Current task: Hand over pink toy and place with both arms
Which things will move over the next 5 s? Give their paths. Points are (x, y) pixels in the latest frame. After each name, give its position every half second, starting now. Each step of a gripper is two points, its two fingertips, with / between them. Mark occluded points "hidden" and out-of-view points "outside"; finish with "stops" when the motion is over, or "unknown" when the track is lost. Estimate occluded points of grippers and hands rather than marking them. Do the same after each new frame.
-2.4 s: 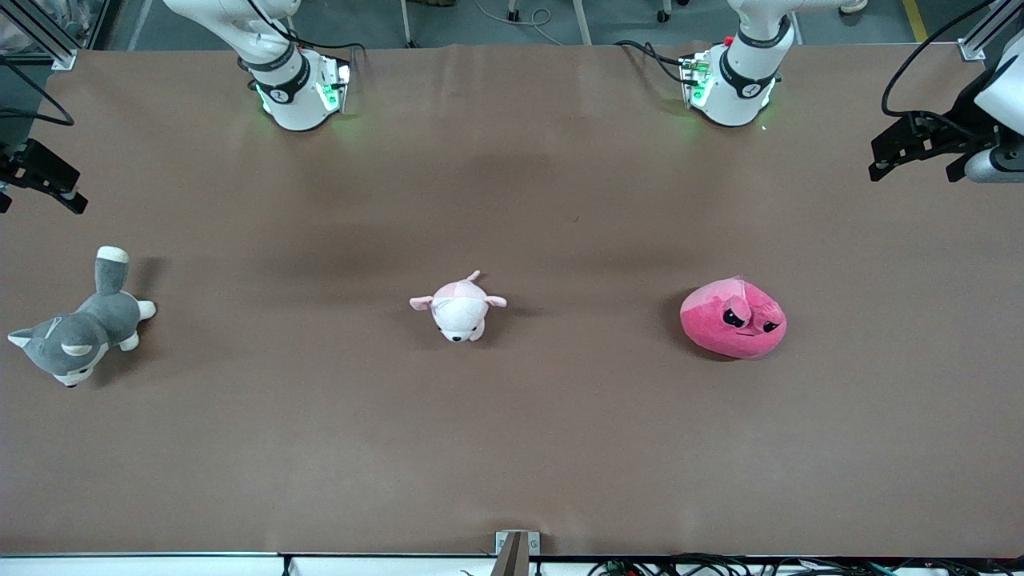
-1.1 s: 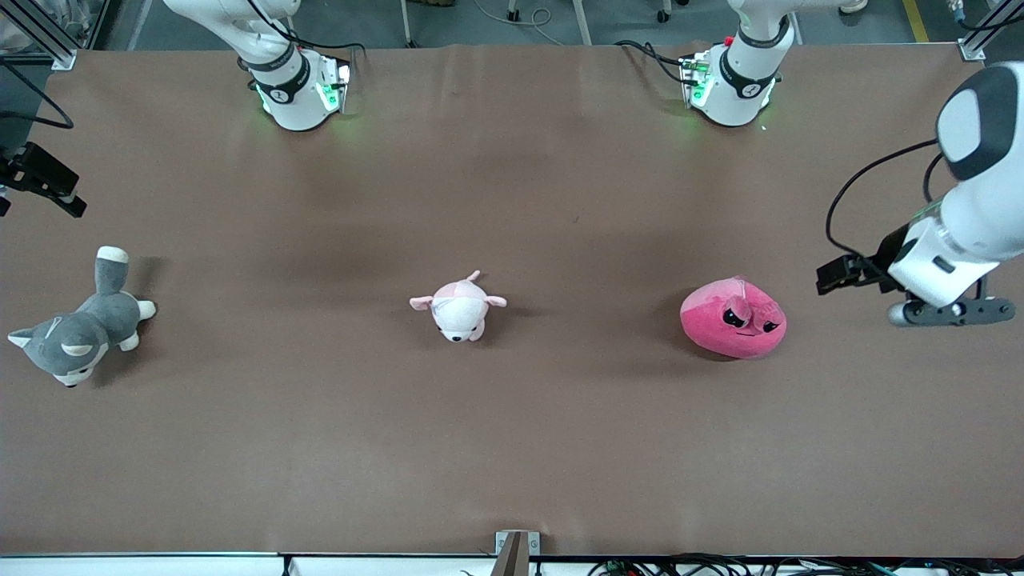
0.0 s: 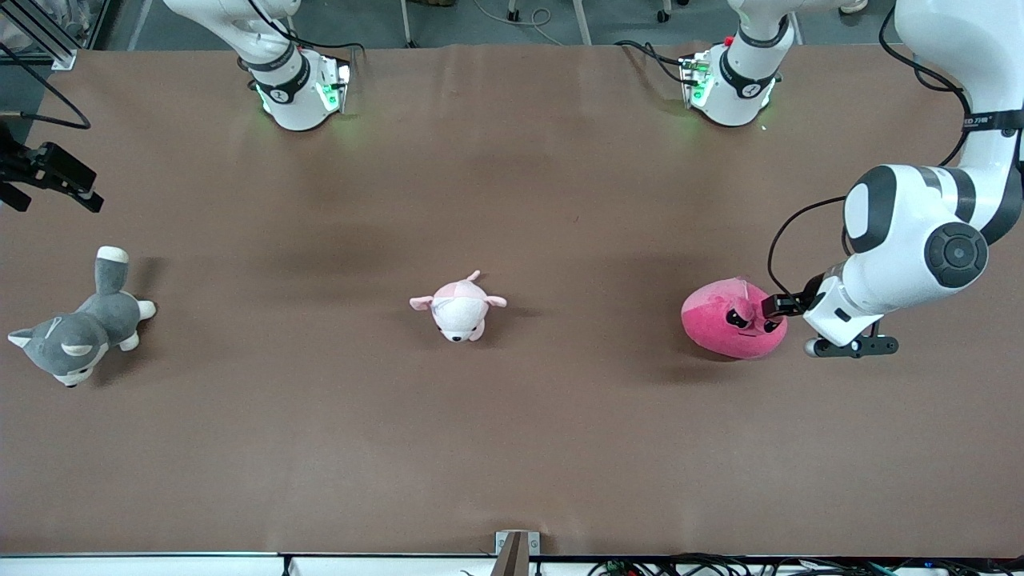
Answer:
round bright pink plush toy: (733, 318) (735, 318) (735, 319) (740, 327) (704, 321) (598, 274) (513, 236) (466, 223) (448, 232) (438, 233) (438, 231)
robot's left gripper: (767, 313)/(804, 312) (758, 313)/(782, 311) (764, 312)/(768, 311) (761, 310)/(764, 310) (729, 282)/(733, 282) (598, 224)/(602, 224) (490, 176)/(495, 176) (455, 169)/(459, 169) (429, 183)/(433, 182) (422, 182)/(425, 182) (420, 181)/(424, 181)
robot's right gripper: (29, 205)/(96, 207) (38, 199)/(104, 201) (44, 193)/(110, 194) (30, 189)/(98, 191) (15, 208)/(86, 210) (19, 194)/(88, 196) (37, 192)/(106, 192) (190, 209)/(236, 194) (283, 197)/(306, 179) (336, 202)/(360, 183) (370, 206)/(396, 186)

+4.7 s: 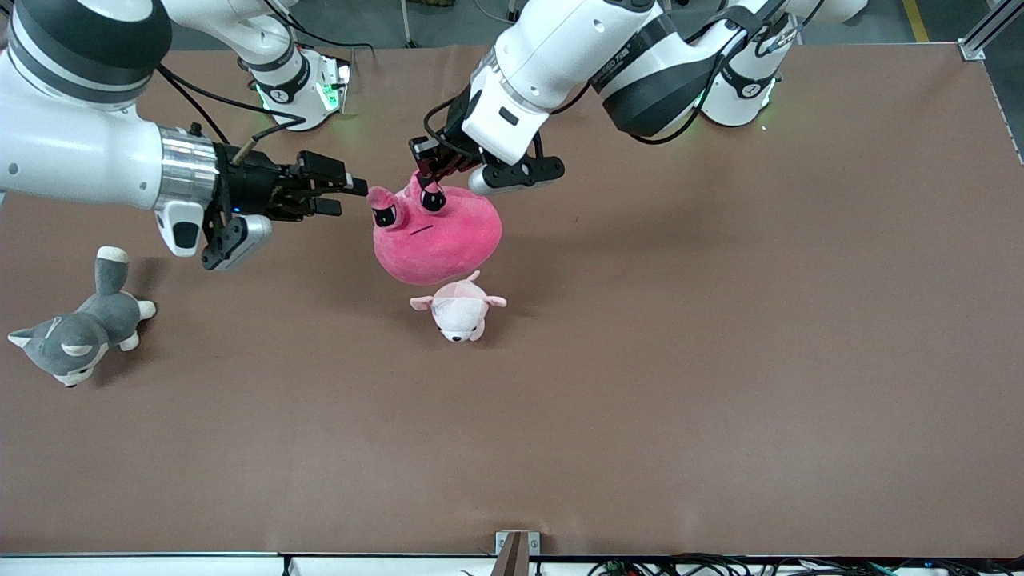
round bright pink plush toy: (437, 232) (438, 230) (440, 232) (438, 232) (435, 232) (434, 232) (417, 234) (371, 250) (313, 280) (255, 309) (243, 317)
robot's left gripper: (421, 182)/(424, 181) (420, 181)/(424, 181) (420, 185)/(423, 185) (419, 185)/(423, 184) (419, 184)/(422, 184) (418, 183)/(421, 183) (406, 184)/(431, 179) (467, 213)/(518, 197) (631, 252)/(685, 232) (761, 267)/(829, 259) (819, 269)/(894, 273)
robot's right gripper: (342, 207)/(367, 188) (378, 205)/(404, 185) (377, 213)/(403, 195) (369, 220)/(397, 201) (380, 218)/(405, 201) (389, 214)/(395, 210) (387, 214)/(391, 211) (314, 228)/(318, 226) (217, 272)/(220, 271) (201, 304)/(204, 303) (217, 299)/(218, 297)

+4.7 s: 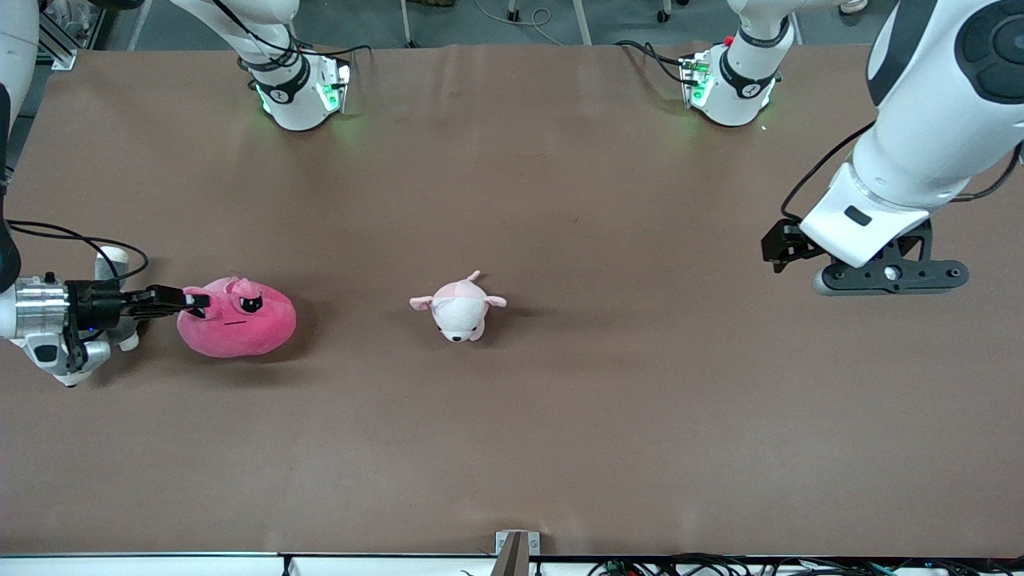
round bright pink plush toy: (237, 318) (246, 316) (255, 314) stops
robot's left gripper: (780, 267)/(852, 265) (822, 263)/(898, 267) (825, 233)/(899, 235) (829, 217)/(900, 216) (831, 209)/(900, 208) (823, 210)/(892, 210) (823, 211)/(892, 211) (829, 212)/(898, 211) (837, 206)/(906, 205) (842, 198)/(913, 196) (851, 191)/(921, 189)
robot's right gripper: (206, 302)/(208, 301) (218, 299)/(219, 298) (220, 300)/(221, 299) (224, 301)/(225, 299) (229, 301)/(230, 299) (220, 306)/(226, 299) (163, 301)/(179, 291) (79, 288)/(115, 279) (24, 294)/(84, 293) outside/(46, 276) outside/(46, 251)

